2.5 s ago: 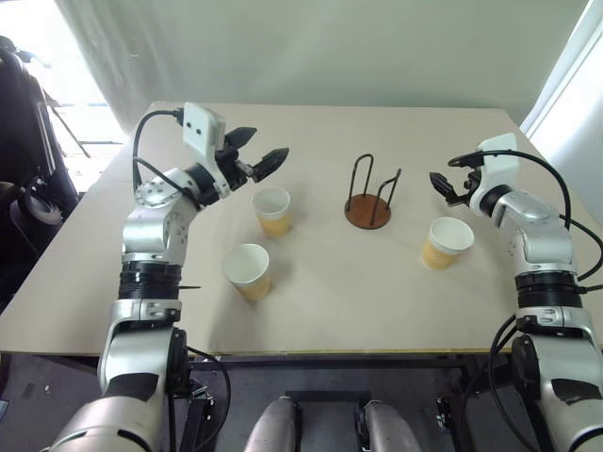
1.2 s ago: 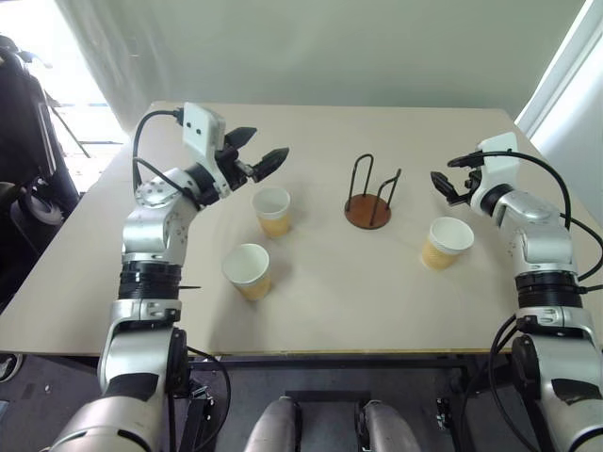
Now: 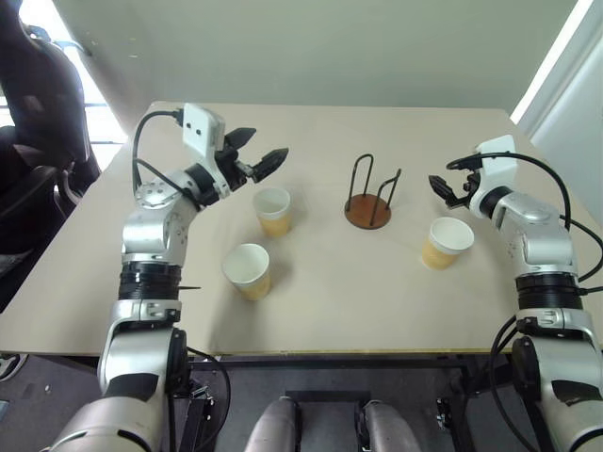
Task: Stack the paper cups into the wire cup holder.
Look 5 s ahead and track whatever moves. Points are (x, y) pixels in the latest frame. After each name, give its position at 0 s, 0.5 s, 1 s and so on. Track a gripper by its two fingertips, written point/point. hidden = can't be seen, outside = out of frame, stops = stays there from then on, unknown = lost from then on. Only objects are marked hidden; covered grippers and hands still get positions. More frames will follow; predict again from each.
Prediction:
wire cup holder with wooden base: (370, 198) (370, 198) (370, 198) (370, 198) (370, 198) (370, 198) (370, 198) (370, 198) (370, 198) (364, 199) (352, 210)
right gripper: (429, 175)/(446, 168) (428, 183)/(449, 174) (427, 192)/(454, 181) (416, 199)/(450, 183) (388, 208)/(416, 188) (359, 217)/(382, 193) (357, 210)/(381, 189) (353, 203)/(379, 182) (359, 200)/(375, 188) (363, 196)/(369, 192) (357, 205)/(360, 201)

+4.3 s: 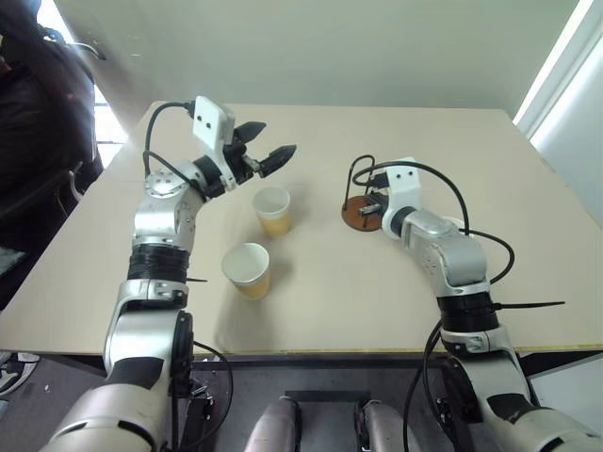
wire cup holder with wooden base: (367, 199) (358, 200) (342, 225) (344, 238) (351, 247) (350, 252) stops
left gripper: (267, 123)/(296, 145) (267, 123)/(296, 145) (265, 123)/(294, 146) (264, 124)/(293, 147) (263, 121)/(293, 146) (263, 120)/(292, 144) (263, 120)/(292, 144) (263, 120)/(292, 144) (268, 124)/(296, 150) (281, 137)/(303, 168) (291, 149)/(305, 184)
right gripper: (365, 196)/(371, 191) (361, 196)/(366, 192) (350, 219)/(352, 215) (355, 233)/(356, 229) (361, 243)/(362, 238) (360, 247)/(361, 243) (364, 248)/(365, 244) (369, 263)/(376, 240) (381, 264)/(390, 231) (395, 253)/(405, 218) (408, 249)/(417, 212)

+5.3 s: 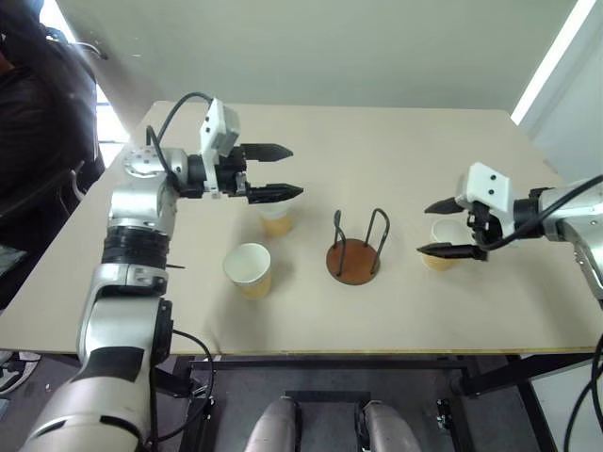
yellow and white paper cup: (447, 243) (447, 243) (447, 243) (447, 243) (448, 241) (437, 217) (419, 177) (398, 160) (383, 174) (368, 187) (367, 200)
left gripper: (294, 153)/(304, 189) (302, 168)/(304, 207) (303, 177)/(302, 217) (303, 181)/(302, 221) (293, 192)/(291, 233) (287, 187)/(284, 229) (284, 170)/(281, 213) (280, 164)/(277, 207) (274, 166)/(271, 209) stops
right gripper: (416, 250)/(424, 211) (437, 260)/(442, 220) (448, 267)/(449, 230) (452, 271)/(448, 239) (451, 261)/(450, 247) (440, 237)/(441, 227) (422, 201)/(426, 189) (402, 187)/(410, 172) (389, 199)/(395, 184) (376, 212)/(381, 197) (375, 223)/(378, 209)

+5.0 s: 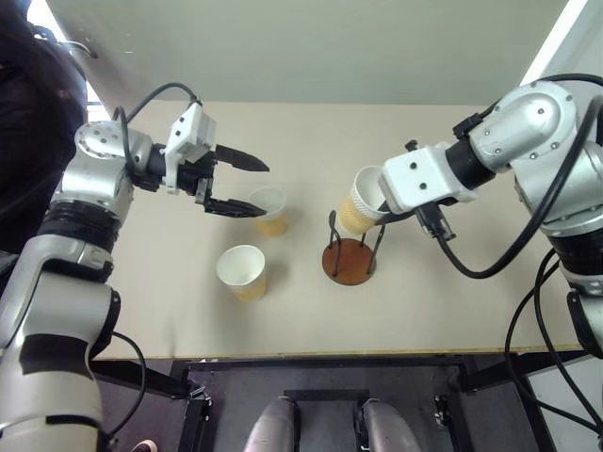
yellow and white paper cup: (367, 200) (367, 203) (352, 242) stops
left gripper: (270, 169)/(268, 212) (273, 169)/(269, 213) (274, 169)/(270, 213) (261, 181)/(259, 219) (246, 177)/(242, 219) (252, 176)/(242, 218) (253, 165)/(241, 210) (252, 182)/(235, 222) (254, 193)/(238, 230) (263, 196)/(247, 230) (270, 198)/(253, 230)
right gripper: (375, 223)/(378, 209) (376, 227)/(379, 214) (383, 253)/(356, 203) (367, 204)/(367, 150) (390, 209)/(396, 163) (397, 209)/(402, 161) (408, 212)/(412, 164) (407, 217)/(409, 169) (405, 219)/(407, 171) stops

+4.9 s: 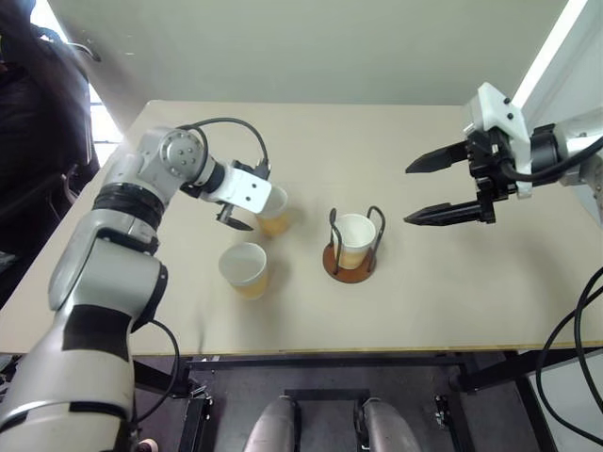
yellow and white paper cup: (269, 211) (269, 211) (264, 206) (255, 200) (281, 180) (305, 148) (341, 149) (360, 171) (361, 183) (359, 194) (361, 204)
left gripper: (270, 198)/(253, 230) (268, 201)/(250, 229) (259, 201)/(246, 220) (248, 198)/(243, 204) (274, 186)/(269, 193) (297, 158)/(292, 166) (331, 159)/(325, 168) (348, 178)/(342, 186) (348, 187)/(342, 196) (346, 197)/(340, 205) (345, 203)/(336, 213)
right gripper: (403, 219)/(405, 171) (401, 220)/(403, 171) (404, 220)/(405, 172) (413, 220)/(413, 172) (418, 228)/(416, 181) (429, 239)/(427, 193) (433, 248)/(430, 202) (444, 252)/(439, 206) stops

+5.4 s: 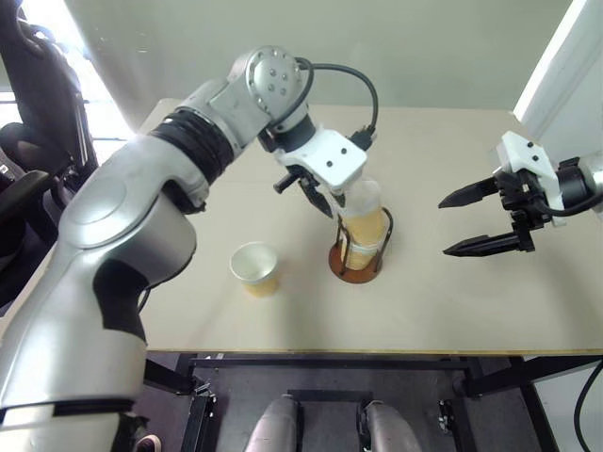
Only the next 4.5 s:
yellow and white paper cup: (362, 213) (361, 229) (361, 235) stops
left gripper: (344, 207)/(333, 218) (363, 185)/(334, 218) (333, 180)/(297, 220) (280, 225)/(234, 259) (249, 253)/(201, 284) (242, 256)/(195, 285) (257, 259)/(211, 288) (250, 267)/(223, 284) (241, 276)/(236, 280) (248, 266)/(242, 270)
right gripper: (443, 252)/(438, 206) (443, 252)/(438, 206) (444, 254)/(438, 208) (439, 255)/(433, 209) (436, 255)/(429, 209) (432, 254)/(425, 209) (431, 255)/(422, 210) (428, 255)/(421, 210) stops

